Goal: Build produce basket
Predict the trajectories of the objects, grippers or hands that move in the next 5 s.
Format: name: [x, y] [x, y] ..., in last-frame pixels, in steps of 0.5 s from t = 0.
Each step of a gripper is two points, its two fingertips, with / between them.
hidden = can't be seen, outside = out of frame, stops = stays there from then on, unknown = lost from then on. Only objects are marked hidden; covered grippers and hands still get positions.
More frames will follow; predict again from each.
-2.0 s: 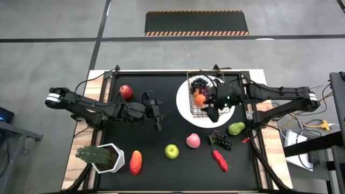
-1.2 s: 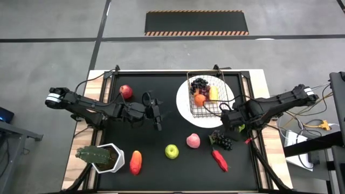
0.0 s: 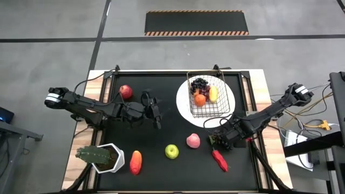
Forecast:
green chayote: hidden hidden hidden hidden [210, 123] [205, 110] [210, 104] [212, 106] [212, 108] stops
left gripper: [170, 109]/[170, 109] [166, 100]/[170, 108] [168, 99]/[170, 108] [168, 99]/[170, 108] [168, 99]/[170, 108] [167, 98]/[169, 108] [164, 98]/[168, 107] stops
right gripper: [233, 137]/[226, 123] [237, 135]/[231, 123] [235, 134]/[231, 124] [224, 131]/[220, 121] [212, 129]/[210, 118] [204, 115]/[205, 105] [208, 109]/[211, 99] [209, 110]/[213, 98] [209, 111]/[213, 97] [208, 112]/[212, 96] [201, 109]/[205, 93]

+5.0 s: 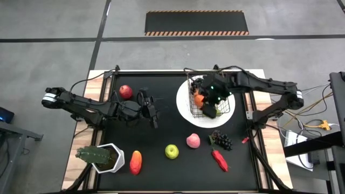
pink peach: [194, 141] [194, 141] hidden hidden hidden hidden [185, 143] [189, 102] [207, 83] [212, 79] [213, 80]
right gripper: [201, 109]/[205, 93] [197, 131]/[195, 114] [193, 142]/[189, 126] [193, 149]/[187, 133] [195, 148]/[189, 134] [195, 147]/[190, 135] [186, 150]/[183, 137] [187, 108]/[192, 96] [202, 88]/[212, 79] [207, 83]/[218, 76] [207, 84]/[219, 76]

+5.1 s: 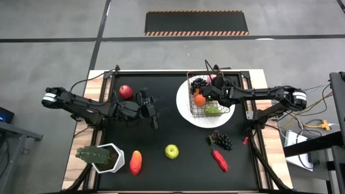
red pomegranate: [126, 92] [126, 92] [126, 92] [126, 92] [126, 92] [126, 92] [126, 92] [126, 92] [126, 92] [128, 93] [144, 98]
left gripper: [163, 98]/[167, 108] [163, 98]/[167, 108] [167, 103]/[171, 112] [164, 99]/[165, 108] [135, 92]/[149, 97] [120, 89]/[141, 92] [118, 91]/[136, 91] [118, 92]/[135, 93] [119, 92]/[134, 93] [122, 93]/[135, 93] [140, 97]/[149, 100]
right gripper: [207, 84]/[219, 77] [205, 84]/[220, 75] [201, 101]/[208, 86] [201, 117]/[204, 102] [205, 116]/[209, 102] stops

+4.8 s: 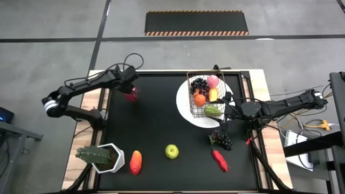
red pomegranate: [131, 94] [163, 104] [188, 107] [201, 104] [199, 107] stops
left gripper: [125, 95]/[138, 94] [161, 100]/[164, 108] [191, 101]/[187, 114] [205, 97]/[202, 110] [204, 98]/[201, 113] [201, 108]/[195, 124] [194, 118]/[186, 136] [184, 116]/[180, 134] stops
right gripper: [206, 116]/[210, 102] [209, 118]/[212, 104] [215, 119]/[217, 104] [225, 117]/[224, 102] [227, 117]/[226, 101] [225, 121]/[222, 106] [220, 134]/[215, 120] [219, 145]/[213, 132] [223, 146]/[216, 134] [222, 144]/[217, 136] [218, 146]/[214, 139]

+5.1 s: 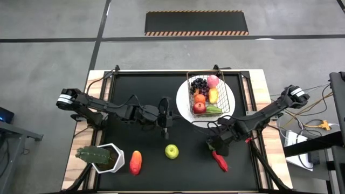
dark grape bunch: [217, 143] [202, 147] [192, 117] [204, 82] [206, 84] [206, 86] [205, 89] [205, 92] stops
left gripper: [182, 116]/[179, 134] [181, 116]/[178, 129] [173, 112]/[173, 114] stops
right gripper: [217, 147]/[213, 139] [202, 150]/[200, 142] [190, 120]/[191, 112] [201, 85]/[206, 80] [202, 86]/[209, 83] [203, 87]/[209, 85] [201, 88]/[210, 86] [199, 89]/[212, 85] [201, 96]/[213, 90] [211, 125]/[217, 117] [212, 161]/[215, 144]

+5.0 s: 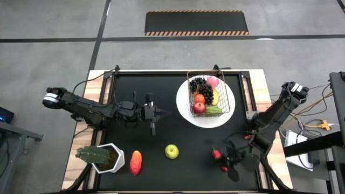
red chili pepper: [219, 160] [219, 160] [219, 160] hidden [220, 160] [221, 160] [205, 138] [198, 121] [198, 108] [198, 95] [198, 95]
left gripper: [171, 113]/[171, 114] [171, 113]/[171, 114] [171, 113]/[171, 114] [171, 113]/[171, 114] [171, 113]/[171, 114] [171, 113]/[171, 114] [167, 108]/[167, 109] [166, 105]/[166, 106] [165, 103]/[165, 104] stops
right gripper: [212, 161]/[215, 144] [218, 164]/[215, 149] [218, 167]/[220, 151] [216, 165]/[223, 155] [217, 162]/[223, 158] [218, 162]/[223, 157] [203, 141]/[207, 134] [196, 123]/[201, 118] [195, 109]/[201, 105] [195, 94]/[202, 92] [193, 93]/[205, 88]

